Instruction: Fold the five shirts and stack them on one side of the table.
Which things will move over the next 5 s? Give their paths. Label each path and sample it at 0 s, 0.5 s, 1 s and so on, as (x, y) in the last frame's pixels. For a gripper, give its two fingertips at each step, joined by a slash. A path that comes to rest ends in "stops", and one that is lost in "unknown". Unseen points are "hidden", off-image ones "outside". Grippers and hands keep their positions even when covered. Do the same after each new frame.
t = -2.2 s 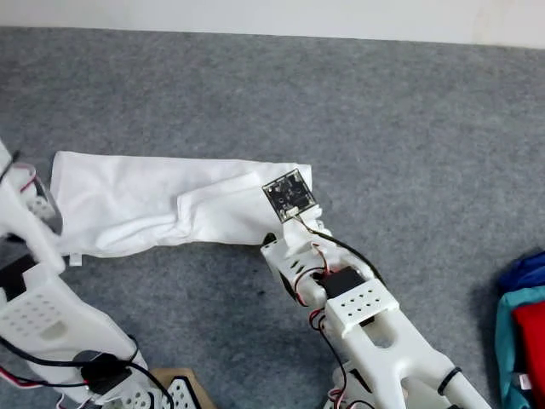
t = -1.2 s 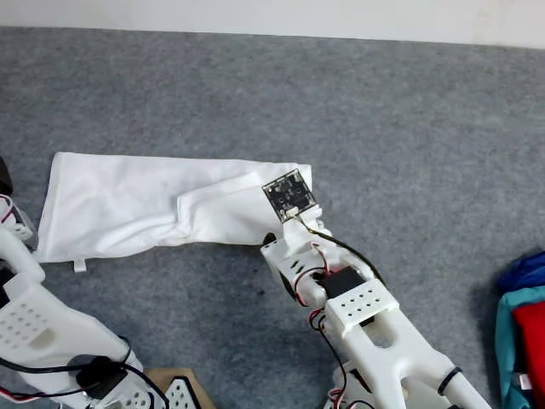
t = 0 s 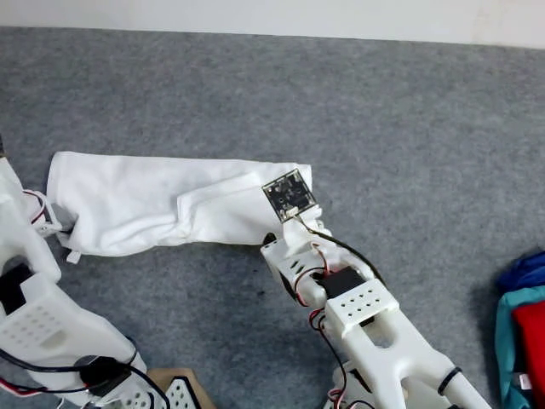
white shirt: (180, 203) (180, 204) (180, 204) (181, 204) (184, 204) (200, 200) (220, 199) (239, 198) (253, 199) (258, 200) (262, 200)
left gripper: (72, 230)/(48, 240) (76, 222)/(27, 232) (89, 230)/(43, 239) (103, 238)/(58, 246) (101, 238)/(82, 242) (126, 200)/(115, 202) (184, 190)/(174, 190) (249, 189)/(239, 187) (295, 200)/(286, 197) (296, 207)/(275, 199) (273, 201)/(238, 188)
right gripper: (271, 235)/(288, 228) (271, 235)/(288, 228) (271, 235)/(288, 228) (271, 235)/(288, 228) (271, 235)/(288, 228) (271, 235)/(288, 228) (282, 230)/(298, 225) (296, 224)/(310, 221) (305, 221)/(318, 218) (318, 212)/(335, 210) (326, 197)/(347, 195)

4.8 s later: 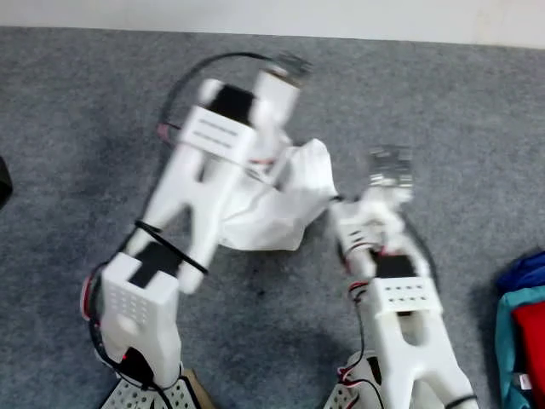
left gripper: (279, 191)/(243, 179) (264, 217)/(230, 202) (255, 233)/(223, 216) (255, 233)/(223, 216) (255, 231)/(224, 215) (262, 232)/(231, 216) (264, 232)/(232, 216) (262, 223)/(229, 210) (244, 202)/(209, 191) (232, 201)/(197, 191) (226, 204)/(191, 195)
right gripper: (336, 199)/(358, 198) (311, 194)/(331, 191) (297, 195)/(315, 192) (312, 215)/(327, 213) (332, 235)/(347, 232) (316, 193)/(334, 190) (303, 194)/(318, 191) (316, 215)/(329, 210) (319, 214)/(332, 211) (324, 213)/(338, 210) (324, 215)/(338, 211)

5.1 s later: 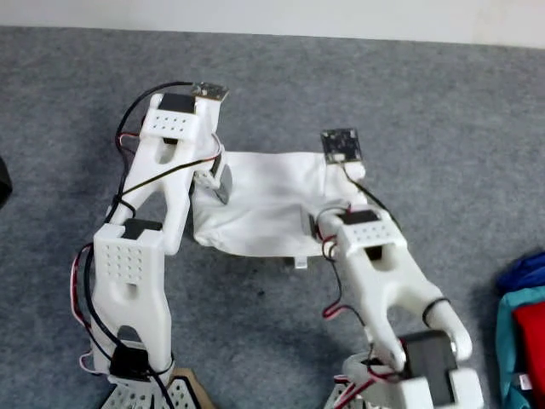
white shirt: (264, 204) (267, 202) (274, 200) (281, 198) (288, 200) (292, 204) (291, 205) (293, 206) (284, 206) (270, 203) (255, 199)
left gripper: (226, 204)/(191, 195) (226, 204)/(191, 195) (209, 190)/(174, 187) (193, 176)/(158, 179) (186, 171)/(151, 176) (199, 169)/(163, 172) (238, 167)/(199, 165) (283, 196)/(248, 187) (263, 220)/(229, 210) (233, 213)/(199, 207) (203, 207)/(169, 204)
right gripper: (322, 216)/(336, 212) (315, 207)/(328, 204) (329, 202)/(341, 200) (343, 197)/(355, 196) (352, 198)/(363, 197) (346, 204)/(357, 203) (342, 210)/(353, 208) (354, 207)/(366, 206) (354, 207)/(367, 206) (352, 207)/(365, 206) (349, 206)/(363, 205)

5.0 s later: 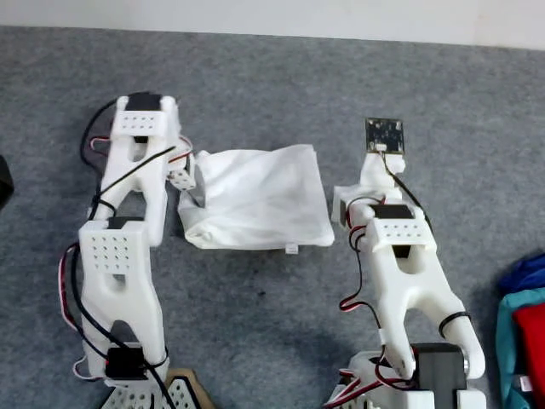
white shirt: (255, 199) (256, 200) (256, 200) (242, 197) (234, 196) stops
left gripper: (203, 207)/(169, 204) (209, 178)/(172, 178) (239, 195)/(203, 189) (233, 205)/(198, 199) (228, 183)/(191, 179) (258, 188)/(221, 179) (205, 161)/(167, 170) (194, 153)/(157, 166) stops
right gripper: (349, 206)/(363, 205) (349, 207)/(363, 207) (348, 208)/(362, 207) (346, 208)/(360, 207) (342, 210)/(355, 208) (334, 207)/(348, 204) (306, 192)/(321, 187) (277, 194)/(293, 188) (268, 201)/(285, 194) (260, 207)/(277, 199) (257, 201)/(273, 193)

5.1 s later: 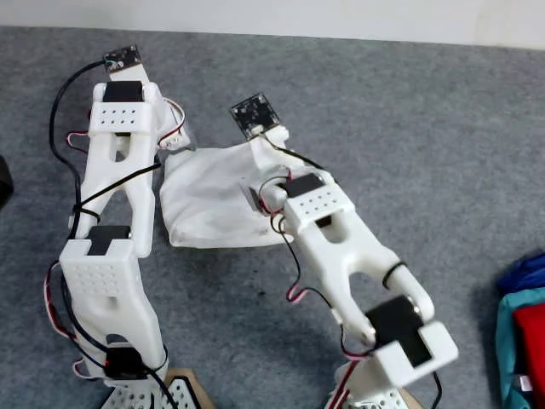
white shirt: (234, 196) (234, 196) (236, 197) (237, 198) (239, 200) (240, 201) (243, 203) (245, 206) stops
left gripper: (195, 151)/(158, 164) (194, 148)/(158, 162) (195, 148)/(158, 161) (201, 150)/(163, 163) (212, 155)/(176, 167) (224, 160)/(189, 171) (229, 161)/(195, 170) (227, 159)/(193, 168) (222, 156)/(186, 164) stops
right gripper: (256, 199)/(272, 192) (250, 220)/(264, 212) (264, 219)/(277, 212) (272, 218)/(285, 212) (274, 217)/(287, 212) (276, 217)/(288, 211) (292, 227)/(304, 222) (300, 235)/(314, 230) (299, 211)/(317, 207) (291, 209)/(310, 205) (285, 207)/(303, 202)

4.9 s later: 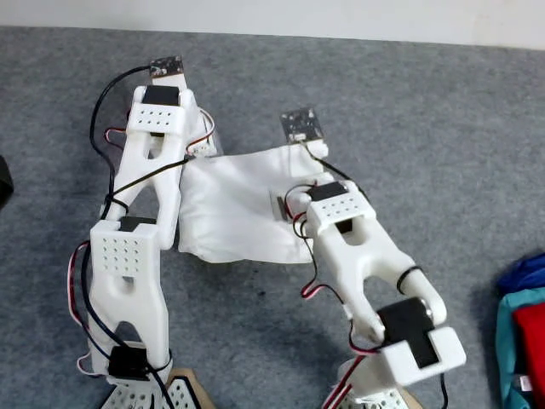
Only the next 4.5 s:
white shirt: (245, 207) (245, 206) (245, 204) (269, 194) (363, 173) (477, 194) (532, 259) (540, 284) (543, 298) (543, 315)
left gripper: (222, 156)/(186, 164) (220, 156)/(184, 165) (218, 156)/(182, 165) (204, 151)/(169, 163) (184, 144)/(152, 160) (187, 146)/(155, 162) (192, 149)/(161, 163) stops
right gripper: (285, 208)/(304, 203) (283, 205)/(299, 201) (281, 203)/(294, 199) (307, 187)/(318, 185) (396, 166)/(406, 168) (496, 199)/(502, 204) outside outside outside outside

